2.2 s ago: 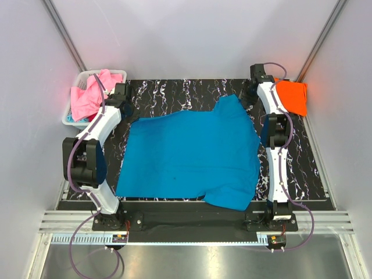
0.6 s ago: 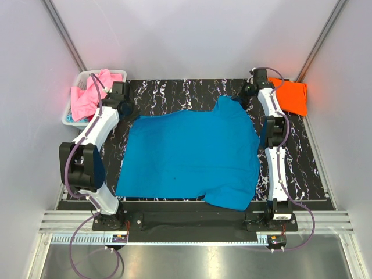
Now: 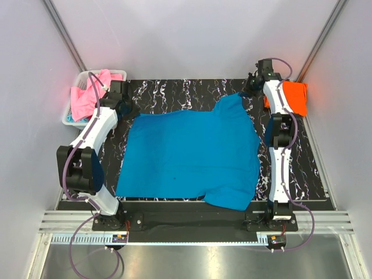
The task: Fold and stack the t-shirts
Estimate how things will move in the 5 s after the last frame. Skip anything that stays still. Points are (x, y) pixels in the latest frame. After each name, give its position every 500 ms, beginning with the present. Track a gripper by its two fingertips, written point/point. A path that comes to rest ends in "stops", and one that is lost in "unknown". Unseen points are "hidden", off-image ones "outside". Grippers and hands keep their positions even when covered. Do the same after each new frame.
blue t-shirt: (192, 154) (191, 156) (191, 164) stops
robot's left gripper: (139, 114)/(139, 114) (135, 116)/(135, 116) (131, 131)/(131, 131) (128, 134)/(128, 134) (123, 140)/(126, 137) (128, 143)/(132, 139) (148, 142)/(153, 139) stops
robot's right gripper: (239, 95)/(239, 95) (244, 110)/(244, 110) (249, 134)/(249, 134) (255, 149)/(255, 149) (255, 151)/(260, 154) (253, 147)/(262, 152) (234, 135)/(241, 139) (225, 135)/(228, 137) (225, 137)/(231, 139) (229, 140)/(233, 142) (230, 142)/(230, 142)

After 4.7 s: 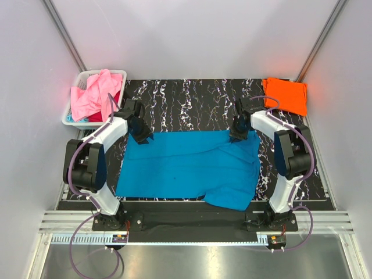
blue t-shirt: (191, 166) (191, 166) (191, 166) (191, 166) (191, 166) (191, 166) (191, 166) (191, 166) (192, 163) (195, 150) (198, 133)
robot's left gripper: (148, 142)/(153, 139) (148, 142)/(153, 139) (149, 142)/(153, 139) (167, 140)/(172, 138) (175, 142)/(179, 141) (175, 142)/(179, 141) (170, 143)/(175, 141) (160, 149)/(164, 147) (156, 146)/(160, 145) (160, 132)/(164, 130) (161, 116)/(166, 114)
robot's right gripper: (231, 142)/(231, 142) (229, 147)/(229, 147) (223, 169)/(231, 172) (231, 156)/(235, 158) (229, 158)/(230, 158) (226, 166)/(226, 166) (225, 158)/(234, 160) (229, 151)/(238, 153) (229, 148)/(238, 151) (235, 137)/(243, 139) (240, 116)/(247, 118)

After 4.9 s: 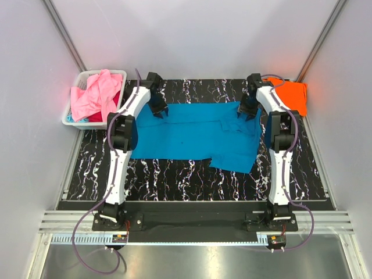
robot's left gripper: (162, 118)/(166, 115) (155, 106)/(161, 103) (153, 129)/(158, 125) (183, 148)/(188, 146) (189, 151)/(194, 148) stops
robot's right gripper: (239, 118)/(246, 120) (250, 102)/(259, 105) (251, 133)/(260, 138) (242, 159)/(250, 165) (246, 164)/(256, 170) (242, 165)/(248, 170) (245, 168)/(245, 168) (241, 150)/(251, 158) (242, 152)/(252, 160) (240, 168)/(249, 176) (242, 171)/(242, 171)

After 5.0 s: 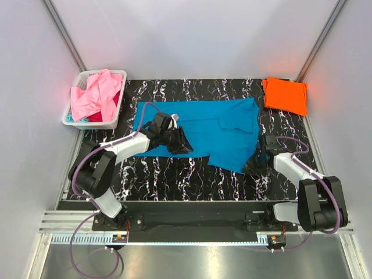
robot's left gripper: (188, 152)/(193, 150) (188, 152)/(193, 150) (188, 153)/(193, 151) (187, 154)/(192, 152) (187, 153)/(192, 151) (187, 153)/(192, 152) (186, 153)/(191, 151) (185, 153)/(190, 151) (183, 153)/(187, 151) (170, 153)/(175, 151) (152, 162)/(158, 159)
robot's right gripper: (242, 171)/(242, 171) (241, 158)/(241, 158) (237, 150)/(237, 150) (234, 141)/(236, 142) (240, 144)/(243, 146) (242, 154)/(244, 155) (239, 156)/(245, 160) (240, 156)/(240, 156) (242, 154)/(242, 154) (245, 159)/(245, 159) (244, 174)/(244, 174)

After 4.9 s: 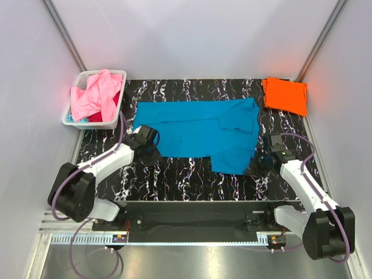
blue t-shirt: (198, 131) (198, 133) (198, 133) (198, 133) (197, 133) (197, 132) (196, 129) (197, 124) (197, 121) stops
robot's left gripper: (154, 162)/(159, 159) (136, 163)/(139, 160) (128, 160)/(133, 152) (133, 154)/(135, 150) (132, 155)/(132, 155) (131, 155)/(131, 155) (132, 139)/(132, 139) (136, 125)/(136, 125) (139, 115)/(139, 115) (135, 119)/(138, 116) (140, 123)/(143, 119)
robot's right gripper: (244, 173)/(244, 173) (243, 178)/(243, 178) (243, 180)/(243, 180) (243, 180)/(243, 180) (243, 179)/(243, 179) (244, 166)/(244, 166) (246, 141)/(246, 141) (250, 118)/(250, 118) (249, 112)/(249, 112) (242, 106)/(246, 109) (234, 117)/(238, 120)

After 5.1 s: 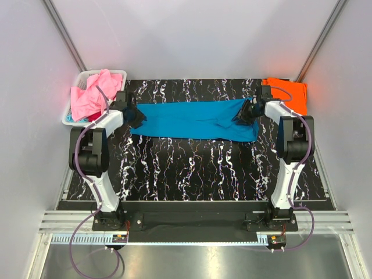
robot's left gripper: (142, 124)/(146, 120) (148, 130)/(151, 126) (149, 130)/(152, 126) (152, 131)/(156, 127) (156, 131)/(159, 128) (159, 131)/(162, 128) (153, 130)/(157, 127) (145, 139)/(149, 136) (138, 141)/(142, 139) (138, 141)/(141, 139) (143, 128)/(147, 126)
robot's right gripper: (232, 121)/(236, 123) (226, 123)/(228, 125) (225, 115)/(225, 115) (216, 107)/(216, 107) (217, 100)/(220, 103) (227, 114)/(231, 116) (235, 125)/(239, 127) (240, 133)/(244, 136) (248, 135)/(252, 138) stops

